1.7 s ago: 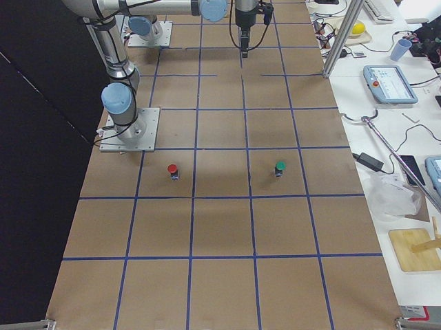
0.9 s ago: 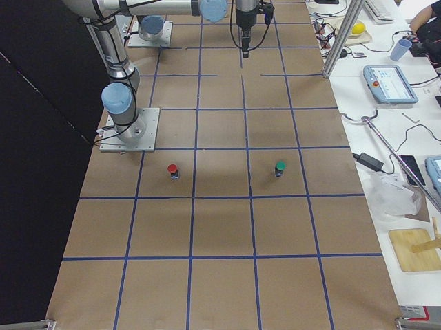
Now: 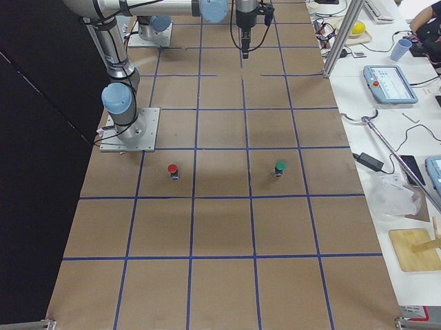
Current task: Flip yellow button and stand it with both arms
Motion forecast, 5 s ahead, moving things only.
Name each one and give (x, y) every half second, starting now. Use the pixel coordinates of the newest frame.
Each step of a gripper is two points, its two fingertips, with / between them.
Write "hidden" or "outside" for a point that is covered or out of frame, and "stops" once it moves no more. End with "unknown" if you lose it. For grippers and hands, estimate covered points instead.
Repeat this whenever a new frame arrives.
robot's left gripper: (225, 1)/(224, 8) (225, 5)/(224, 13) (225, 6)/(224, 13) (224, 8)/(223, 13) (224, 7)/(224, 10) (226, 7)/(225, 10) (233, 7)/(233, 9) (241, 9)/(241, 9) (241, 9)/(242, 6) outside outside
robot's right gripper: (246, 45)/(246, 58) (246, 44)/(245, 58) (246, 44)/(245, 58) (246, 44)/(245, 58) (246, 44)/(245, 58) (246, 44)/(245, 58) (246, 46)/(247, 59) (249, 49)/(249, 67) (254, 57)/(249, 80) (260, 39)/(248, 62) (260, 20)/(243, 38)

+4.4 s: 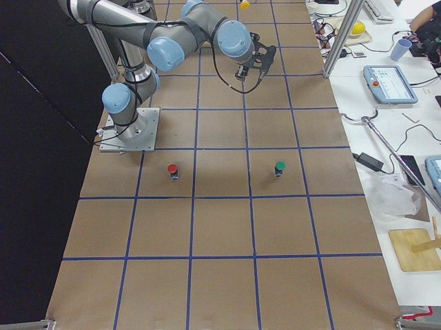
robot's right gripper: (256, 49)/(247, 72) (262, 25)/(245, 45) (253, 3)/(236, 21) outside/(222, 4) outside outside outside outside outside outside outside

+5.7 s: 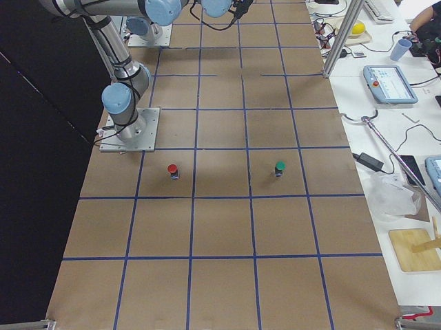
yellow push button: hidden hidden (219, 58) (223, 111) (231, 155) (229, 165) (228, 166) (226, 167) (225, 168) stops
robot's left gripper: outside outside (248, 2)/outside (248, 7)/(257, 4) (241, 3)/(250, 6) outside/(242, 2) outside outside outside stops
robot's right gripper: outside outside/(223, 9) (221, 52)/(216, 60) (226, 111)/(222, 116) (232, 151)/(229, 156) (231, 160)/(228, 166) (228, 159)/(225, 165) (227, 162)/(224, 168) (227, 164)/(224, 170) (230, 161)/(224, 172) (238, 153)/(232, 167)

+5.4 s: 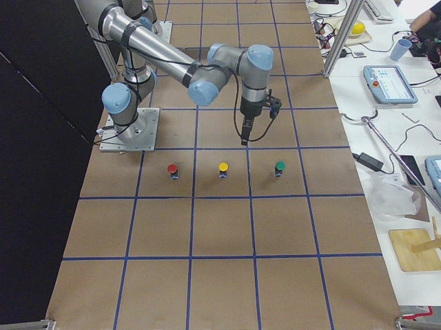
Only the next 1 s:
robot's right gripper: (248, 130)/(244, 144) (248, 74)/(248, 88) (241, 43)/(241, 59)

